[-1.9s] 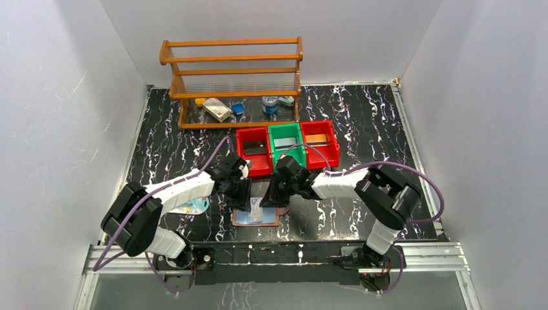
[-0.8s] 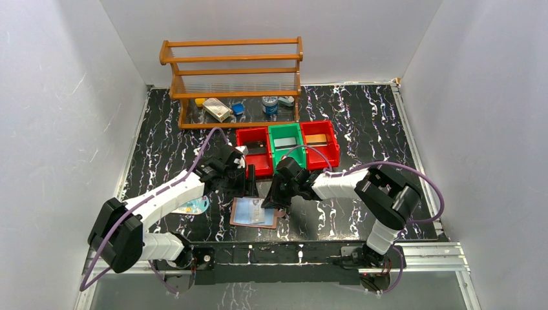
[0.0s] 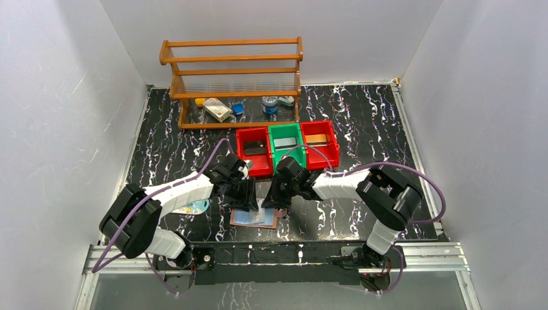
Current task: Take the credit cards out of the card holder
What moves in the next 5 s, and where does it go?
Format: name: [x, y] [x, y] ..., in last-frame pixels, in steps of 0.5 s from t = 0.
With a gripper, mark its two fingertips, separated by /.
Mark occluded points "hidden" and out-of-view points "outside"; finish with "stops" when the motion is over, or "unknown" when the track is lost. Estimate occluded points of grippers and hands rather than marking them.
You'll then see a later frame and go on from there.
silver credit card: [259, 211] [260, 210] [261, 209] [259, 209] [259, 209] [260, 209] [260, 209] [260, 209] [262, 208] [274, 194] [290, 172]
left gripper: [250, 211]/[258, 211] [250, 210]/[257, 210] [249, 210]/[256, 210] [249, 211]/[255, 211] [249, 212]/[255, 212] [250, 212]/[256, 212] [250, 212]/[256, 212] [250, 212]/[256, 212] [249, 211]/[256, 211] [239, 200]/[249, 199] [223, 190]/[234, 189]
right gripper: [261, 206]/[265, 208] [262, 206]/[266, 209] [263, 206]/[267, 209] [260, 205]/[266, 209] [259, 206]/[265, 209] [257, 206]/[263, 210] [257, 206]/[263, 210] [257, 209]/[262, 212] [259, 209]/[262, 211] [272, 194]/[274, 196] [289, 172]/[292, 175]

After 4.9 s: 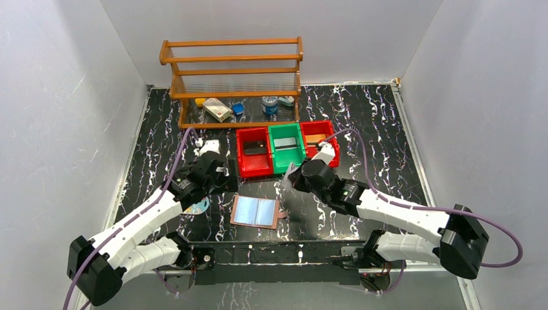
silver credit card: [289, 176] [298, 158] hidden hidden hidden hidden hidden [287, 146] stops
left gripper: [226, 191]/[237, 190] [209, 184]/[222, 184] [206, 181]/[218, 180] stops
right gripper: [288, 176]/[290, 179] [296, 156]/[298, 159] [281, 146]/[283, 149] [277, 144]/[279, 147] [277, 145]/[279, 148] [275, 144]/[282, 150] [275, 139]/[287, 147] [283, 141]/[295, 145] [279, 157]/[295, 160] [254, 193]/[268, 195] [241, 207]/[254, 209]

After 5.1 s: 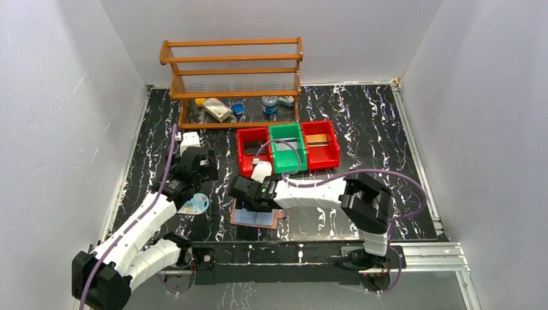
brown card holder: [255, 212] [255, 212] [256, 211] [264, 209] stops
right gripper: [238, 208]/[252, 211] [235, 207]/[246, 210] [236, 207]/[245, 210] [246, 205]/[253, 207] [244, 205]/[253, 206] [244, 205]/[253, 206] [244, 205]/[253, 206] [251, 205]/[259, 206] [252, 204]/[260, 205] [251, 202]/[262, 202] [253, 204]/[266, 204]

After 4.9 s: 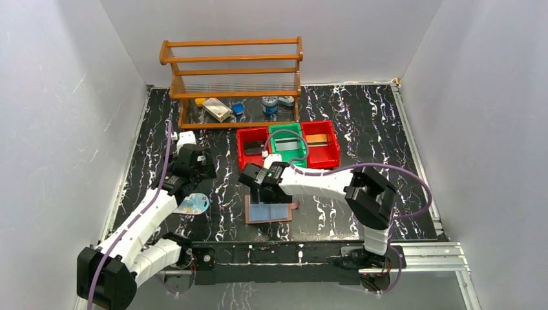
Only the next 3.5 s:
left gripper: [204, 179]/[216, 177] [204, 179]/[216, 177] [204, 179]/[216, 177] [204, 179]/[216, 178] [205, 180]/[217, 178] [206, 180]/[218, 179] [207, 165]/[219, 163] [206, 149]/[218, 146]
right gripper: [253, 203]/[266, 203] [253, 205]/[266, 205] [254, 206]/[267, 206] [258, 206]/[269, 206] [259, 205]/[269, 206] [255, 199]/[268, 199] [274, 169]/[288, 171] [295, 142]/[309, 146]

